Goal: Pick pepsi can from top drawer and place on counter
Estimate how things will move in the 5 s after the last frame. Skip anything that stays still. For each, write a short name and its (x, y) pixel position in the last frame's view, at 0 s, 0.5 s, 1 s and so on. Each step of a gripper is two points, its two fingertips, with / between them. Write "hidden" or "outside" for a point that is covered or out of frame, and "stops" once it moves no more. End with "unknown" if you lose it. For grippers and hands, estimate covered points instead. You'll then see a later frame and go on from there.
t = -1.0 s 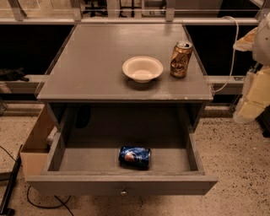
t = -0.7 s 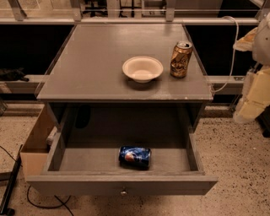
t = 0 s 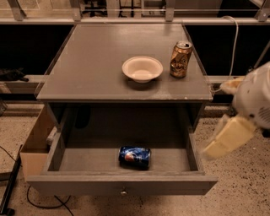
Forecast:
robot gripper: (204, 156)/(221, 86) (196, 161)/(215, 95) (188, 166)/(210, 103) (179, 172)/(200, 110) (166, 178)/(184, 117) (153, 174)/(165, 119) (148, 173)/(159, 120) (147, 172)/(159, 121) (147, 172)/(159, 124) (139, 170)/(153, 126) (132, 169)/(147, 126)

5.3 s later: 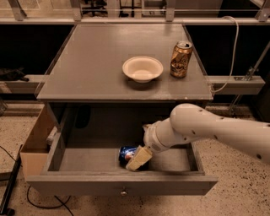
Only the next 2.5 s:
blue pepsi can: (135, 157) (135, 157) (135, 157) (135, 150) (123, 131) (111, 114)
robot gripper: (128, 168)/(143, 127) (131, 168)/(146, 126) (134, 166)/(147, 127) (141, 151)/(148, 133) (145, 144)/(147, 138) (146, 142)/(147, 140)

